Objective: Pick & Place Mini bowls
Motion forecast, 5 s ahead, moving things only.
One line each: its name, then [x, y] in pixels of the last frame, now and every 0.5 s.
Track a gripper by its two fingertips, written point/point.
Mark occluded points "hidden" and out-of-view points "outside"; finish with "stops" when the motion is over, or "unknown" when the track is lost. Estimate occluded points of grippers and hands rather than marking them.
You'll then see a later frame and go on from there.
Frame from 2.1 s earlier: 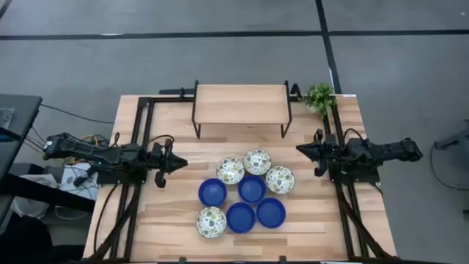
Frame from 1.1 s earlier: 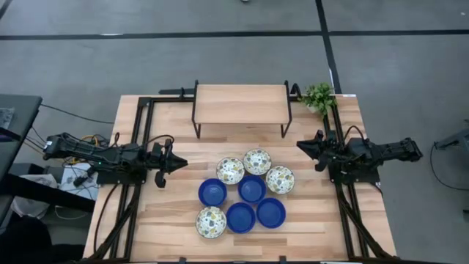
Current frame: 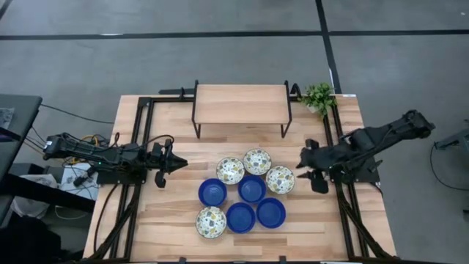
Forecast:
yellow bowl with patterned interior: [280, 180] [280, 180] [280, 180] [280, 180] [279, 178] [278, 176] [279, 174] [281, 177] [275, 187] [255, 197] [252, 179]
robot's right gripper: [297, 178]/[296, 170] [295, 191]/[292, 185] [294, 194]/[291, 189] [291, 193]/[287, 188] [287, 190]/[284, 186] [287, 188]/[285, 185] [284, 185]/[284, 185] [289, 186]/[289, 186] [289, 202]/[289, 202] [271, 202]/[271, 202] [248, 185]/[248, 185]

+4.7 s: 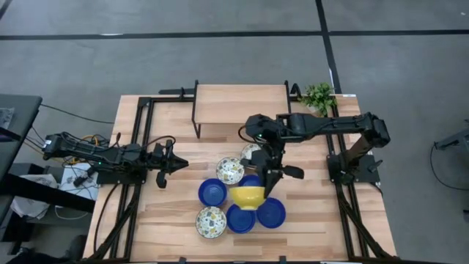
yellow bowl with patterned interior: [247, 197] [255, 166] [263, 135] [269, 109] [270, 103] [272, 90] [271, 94] [269, 96] stops
robot's right gripper: [265, 199]/[265, 199] [251, 165]/[251, 165] [273, 127]/[273, 127] [274, 122]/[274, 122] [276, 114]/[276, 114] [277, 103]/[277, 103] [275, 106]/[275, 106] [273, 108]/[273, 108] [272, 111]/[271, 110] [272, 111]/[271, 108] [273, 113]/[270, 106]

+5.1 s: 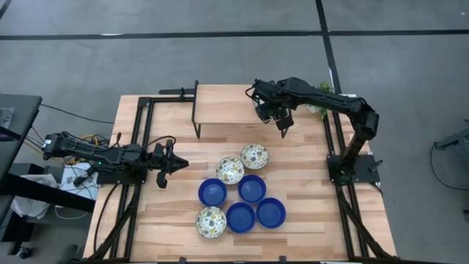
robot's right gripper: [273, 112]/[270, 104] [281, 103]/[278, 94] [284, 123]/[284, 112] [279, 156]/[278, 143] [274, 167]/[273, 155] [270, 175]/[268, 162] [269, 189]/[265, 177] [268, 190]/[261, 181] [267, 167]/[262, 159] stops

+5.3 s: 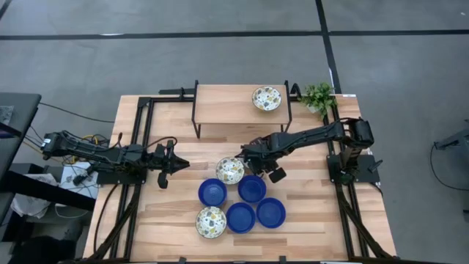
yellow bowl with patterned interior: [254, 155] [254, 155] [254, 154] [255, 153] [254, 154] [251, 165] [246, 177] [244, 181] [252, 157] [260, 132] [270, 116]
robot's right gripper: [264, 166]/[261, 161] [263, 166]/[260, 161] [262, 166]/[259, 161] [260, 161]/[260, 161] [260, 163]/[260, 163] [260, 181]/[259, 181] [262, 195]/[262, 195] [254, 190]/[254, 190] [257, 167]/[257, 167] [261, 147]/[261, 146] [270, 139]/[270, 139]

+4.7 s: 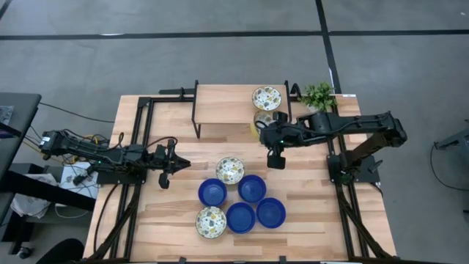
yellow bowl with patterned interior: [265, 126] [273, 109] [276, 96] [270, 92] [267, 92] [266, 94] [266, 95] [266, 95] hidden hidden [266, 95]
robot's right gripper: [262, 141]/[262, 141] [274, 133]/[274, 133] [283, 104]/[283, 104] [276, 98]/[276, 98] [272, 104]/[272, 104] [272, 105]/[272, 104] [272, 106]/[271, 104] [271, 107]/[270, 104] [272, 105]/[270, 102] [273, 106]/[272, 102] [270, 103]/[269, 99]

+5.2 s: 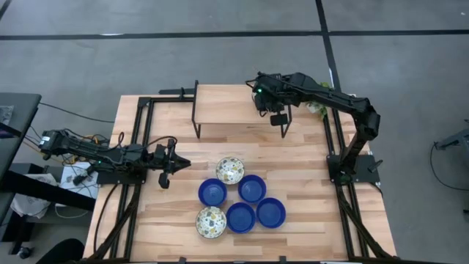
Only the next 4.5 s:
robot's right gripper: [270, 104]/[269, 100] [269, 105]/[268, 100] [269, 105]/[268, 101] [260, 99]/[260, 94] [247, 133]/[245, 128] [244, 153]/[242, 149] [243, 169]/[240, 165] [246, 172]/[244, 169] [245, 174]/[241, 172] [245, 168]/[242, 167]

